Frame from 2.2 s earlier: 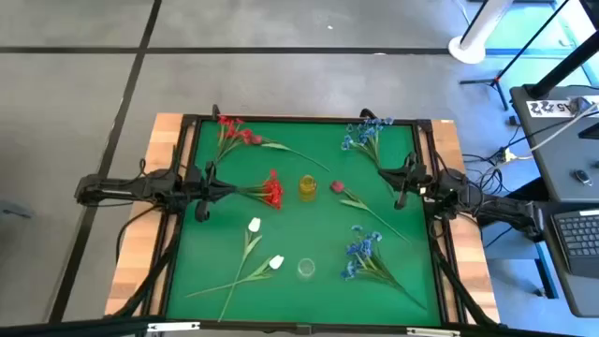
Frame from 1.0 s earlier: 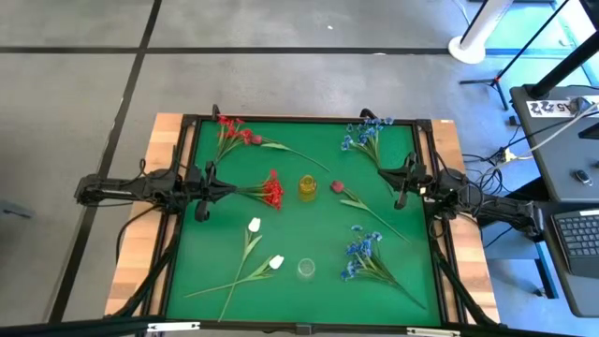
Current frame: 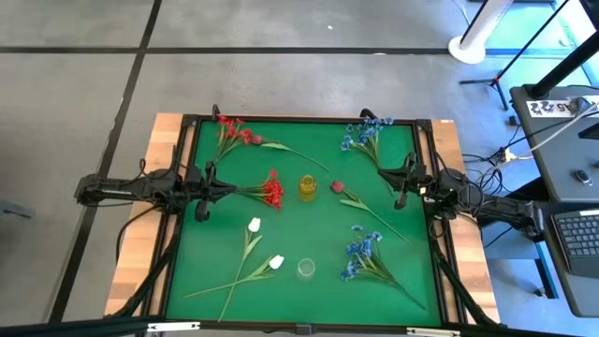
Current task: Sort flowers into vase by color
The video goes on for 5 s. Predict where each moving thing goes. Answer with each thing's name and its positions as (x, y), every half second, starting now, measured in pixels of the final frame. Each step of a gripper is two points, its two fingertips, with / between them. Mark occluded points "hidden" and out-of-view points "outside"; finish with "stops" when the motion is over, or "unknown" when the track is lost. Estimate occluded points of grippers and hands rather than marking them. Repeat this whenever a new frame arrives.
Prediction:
robot's right gripper: (378, 172)/(379, 171) (378, 172)/(378, 171) (378, 172)/(379, 171) (378, 172)/(379, 171) (378, 172)/(379, 171) (379, 170)/(380, 169) (392, 161)/(392, 160) (378, 184)/(378, 183) (364, 204)/(367, 196) (358, 206)/(363, 196) (354, 203)/(358, 194)

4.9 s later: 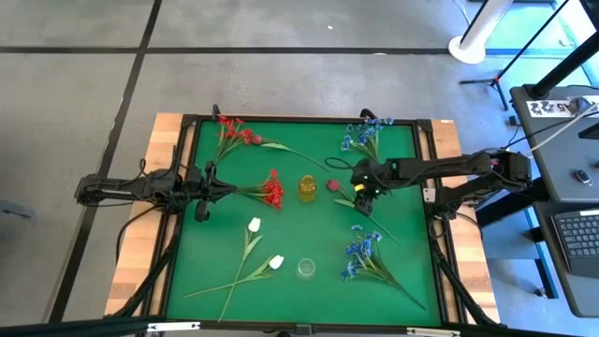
dark pink tulip: (354, 203) (354, 203) (352, 195) (344, 167) (330, 135) (313, 139) (301, 145) (294, 161) stops
robot's left gripper: (235, 189)/(235, 189) (235, 189)/(235, 190) (235, 189)/(235, 189) (235, 189)/(235, 189) (235, 189)/(235, 189) (235, 189)/(235, 189) (235, 189)/(235, 189) (235, 189)/(235, 189) (235, 189)/(235, 189) (223, 182)/(222, 183) (251, 182)/(252, 184)
robot's right gripper: (353, 203)/(357, 194) (354, 204)/(359, 195) (353, 197)/(354, 197) (349, 167)/(349, 167) (331, 141)/(331, 140) (312, 145)/(312, 145) (306, 153)/(306, 151) (309, 169)/(310, 155) (334, 167)/(336, 151) (350, 183)/(349, 166) (359, 177)/(361, 160)

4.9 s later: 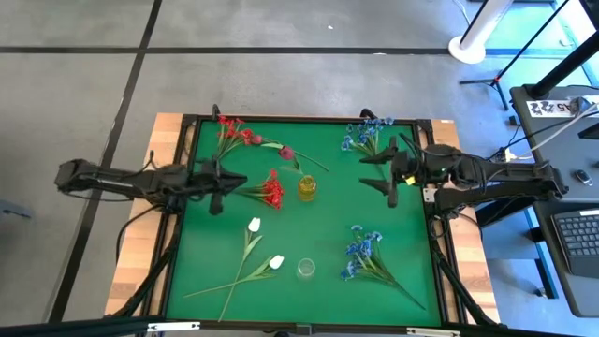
red flower bunch: (259, 191) (259, 191) (257, 193) (259, 188) (263, 184) (263, 184) (263, 184) (259, 175) (251, 153) (244, 129) (250, 135)
robot's left gripper: (247, 179)/(248, 181) (251, 195)/(254, 202) (245, 193)/(248, 203) (245, 187)/(248, 196) (251, 185)/(252, 185) (239, 182)/(241, 186) (244, 186)/(248, 195) (244, 185)/(246, 189) (246, 173)/(247, 173) (252, 136)/(252, 136) (268, 163)/(268, 164)

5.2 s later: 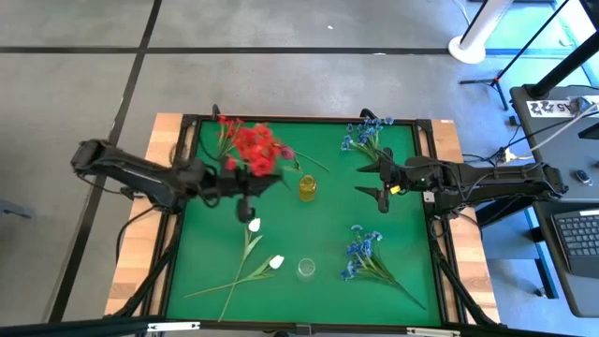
red flower bunch: (261, 154) (296, 149) (307, 155) (304, 166) (302, 175) stops
robot's left gripper: (282, 175)/(282, 176) (306, 164)/(306, 165) (312, 167)/(312, 168) (310, 173)/(314, 180) (301, 168)/(311, 182) (276, 186)/(284, 202) (257, 183)/(265, 198) (253, 185)/(258, 197) stops
robot's right gripper: (355, 187)/(357, 171) (355, 187)/(357, 170) (355, 187)/(357, 170) (355, 187)/(357, 170) (355, 187)/(357, 170) (364, 177)/(372, 165) (371, 165)/(382, 159) (369, 162)/(381, 156) (372, 164)/(376, 162) (371, 157)/(372, 157) (378, 159)/(378, 158)

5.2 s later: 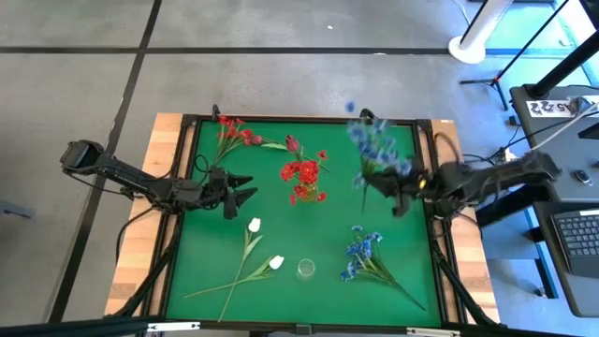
blue flower bunch: (375, 156) (357, 203) (328, 227) (308, 244) (304, 249) stops
blue flower bunch: (373, 263) (373, 263) (373, 263) (373, 263) (373, 263) (373, 263) (373, 263) (373, 263) (373, 263) (372, 260) (362, 238)
robot's right gripper: (363, 178)/(363, 177) (336, 219)/(336, 218) (311, 246)/(311, 245) (300, 251)/(300, 249) (299, 262)/(297, 248) (317, 259)/(316, 240) (354, 257)/(354, 241) (378, 282)/(383, 269) (388, 289)/(395, 275) (389, 280)/(394, 271) (378, 261)/(379, 260)

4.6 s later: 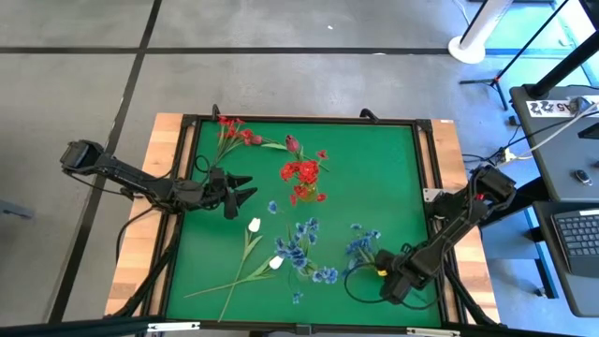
blue flower bunch: (372, 259) (359, 233) (372, 199) (355, 219) (339, 238) (320, 250) (308, 254) (306, 257) stops
robot's left gripper: (253, 179)/(257, 190) (253, 179)/(257, 189) (253, 179)/(257, 189) (253, 179)/(257, 189) (253, 179)/(257, 189) (253, 179)/(257, 189) (253, 179)/(257, 189) (253, 179)/(257, 189) (254, 178)/(259, 189) (234, 158)/(245, 167) (215, 151)/(228, 157)
robot's right gripper: (389, 278)/(393, 271) (372, 254)/(372, 253) (360, 221)/(360, 220) (338, 236)/(338, 235) (325, 247)/(325, 247) (308, 256)/(308, 256) (302, 256)/(302, 255) (309, 263)/(309, 256) (328, 266)/(327, 248) (349, 249)/(350, 232) (351, 239)/(355, 223)

